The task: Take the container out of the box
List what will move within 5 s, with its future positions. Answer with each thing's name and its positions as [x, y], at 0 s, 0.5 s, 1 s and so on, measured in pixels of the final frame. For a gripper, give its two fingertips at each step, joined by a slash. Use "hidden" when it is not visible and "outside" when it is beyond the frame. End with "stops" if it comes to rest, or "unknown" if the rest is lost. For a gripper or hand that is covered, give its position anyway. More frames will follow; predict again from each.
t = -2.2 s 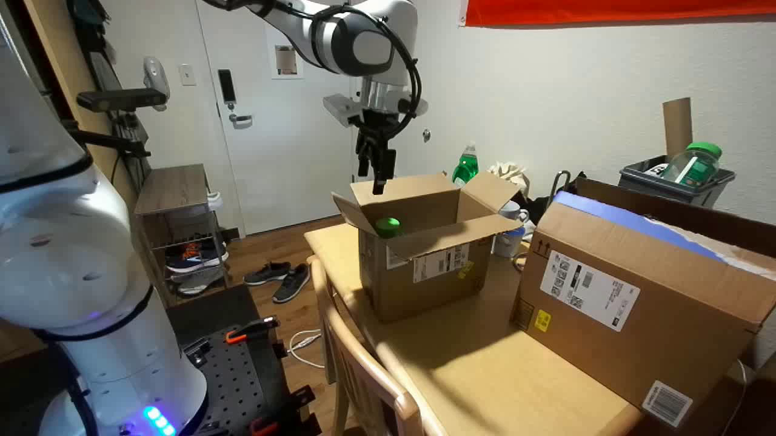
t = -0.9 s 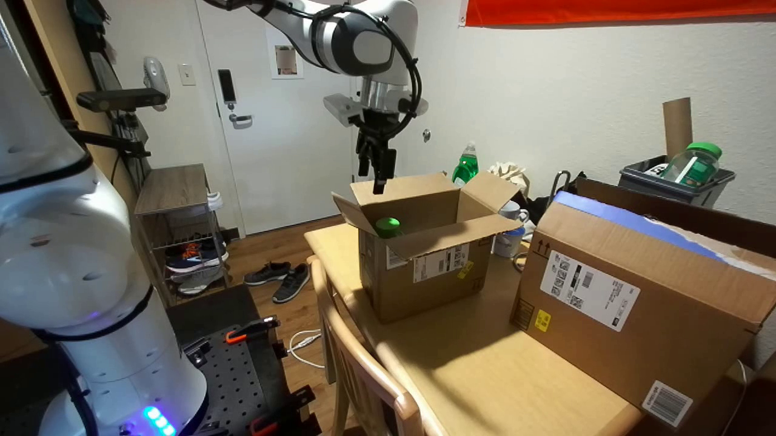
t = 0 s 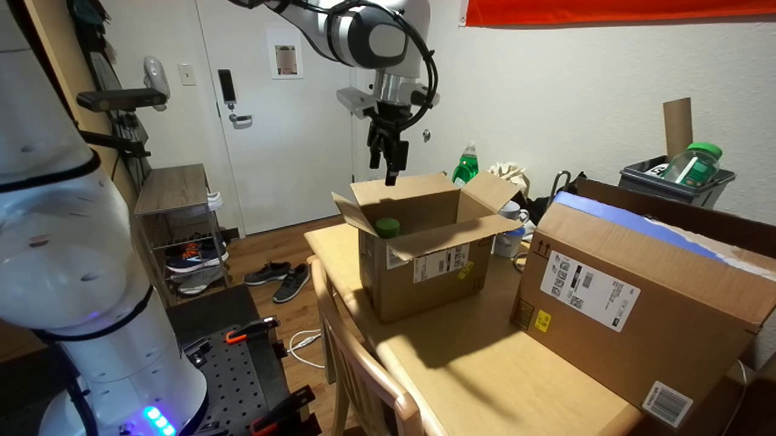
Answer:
gripper: [390, 184]/[375, 169] [412, 194]/[398, 176] [416, 199]/[402, 181] [413, 213]/[399, 195] [415, 231]/[401, 211] [431, 243]/[417, 221] [424, 231]/[408, 210] [408, 214]/[391, 197] [404, 214]/[387, 197] [406, 221]/[389, 203] [405, 228]/[389, 209]

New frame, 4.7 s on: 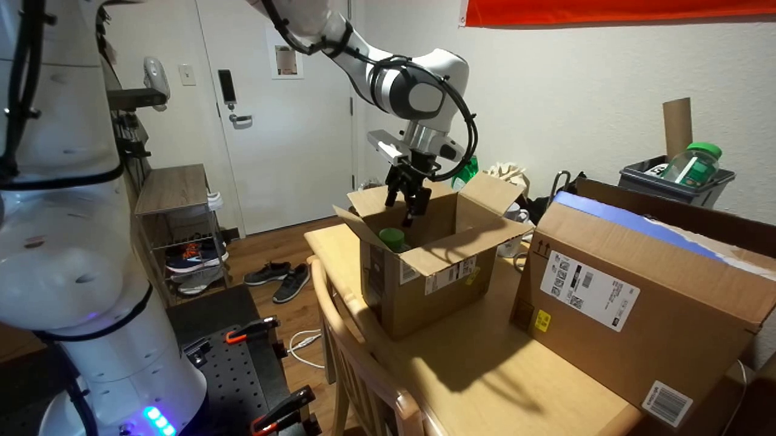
gripper: [406, 225]/[390, 207] [405, 229]/[389, 210] [405, 231]/[389, 211] [409, 246]/[394, 224] [407, 245]/[391, 223] [404, 236]/[387, 214] [404, 228]/[387, 207] [404, 233]/[387, 212] stops

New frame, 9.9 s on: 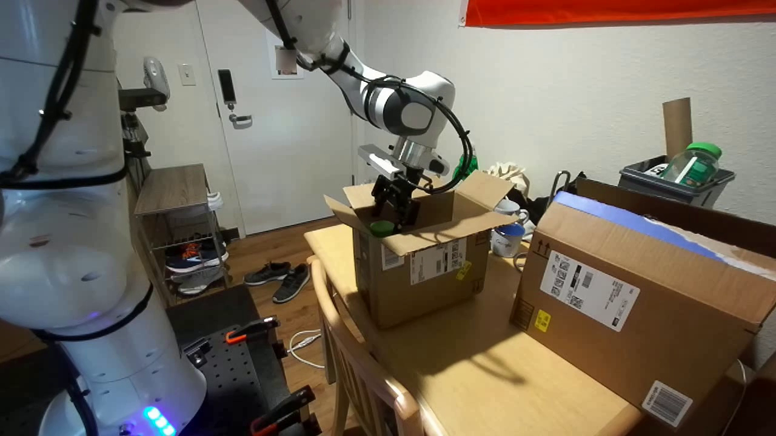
green plastic bottle: [386, 266] [386, 263] [386, 262] [386, 263] [388, 266] [390, 269] [391, 270] [391, 271] [390, 265] [387, 248] [383, 232]
gripper: [395, 236]/[376, 217] [395, 241]/[376, 223] [394, 244]/[376, 226] [395, 247]/[376, 228] [399, 249]/[380, 230] [406, 254]/[385, 234] [404, 248]/[390, 234] [404, 248]/[390, 234] [401, 247]/[387, 233] [393, 233]/[378, 220] [390, 206]/[374, 194]

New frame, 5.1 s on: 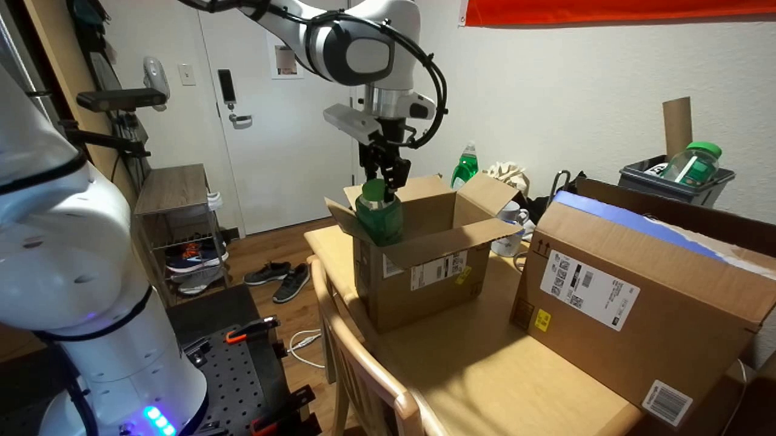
green plastic bottle: [382, 228] [372, 202] [359, 183] [346, 168] [332, 152] [338, 160] [340, 164] [336, 162] [334, 162] [322, 160] [319, 159]
gripper: [389, 200]/[373, 189] [379, 178]/[362, 170] [357, 141]/[340, 135] [336, 112]/[319, 109] [324, 113]/[307, 113] [342, 135]/[324, 137] [340, 132]/[322, 135] [338, 130]/[321, 132] [336, 132]/[319, 134] [330, 133]/[314, 133] [327, 133]/[313, 129]

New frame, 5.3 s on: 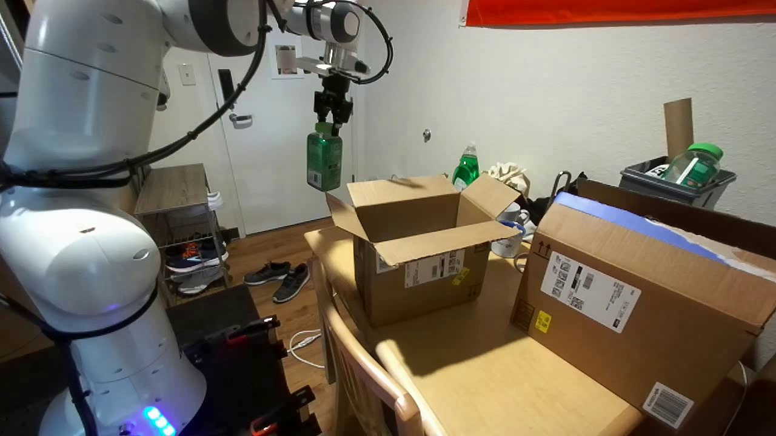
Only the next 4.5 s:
green plastic bottle: [324, 159] [330, 164] [336, 172] [340, 183] [355, 195] [363, 202] hidden hidden hidden hidden
gripper: [334, 136]/[322, 130] [341, 143]/[330, 136] [348, 152]/[337, 146] [351, 163]/[340, 157] [370, 174]/[359, 168] [380, 188]/[369, 182] [383, 194]/[371, 188] stops

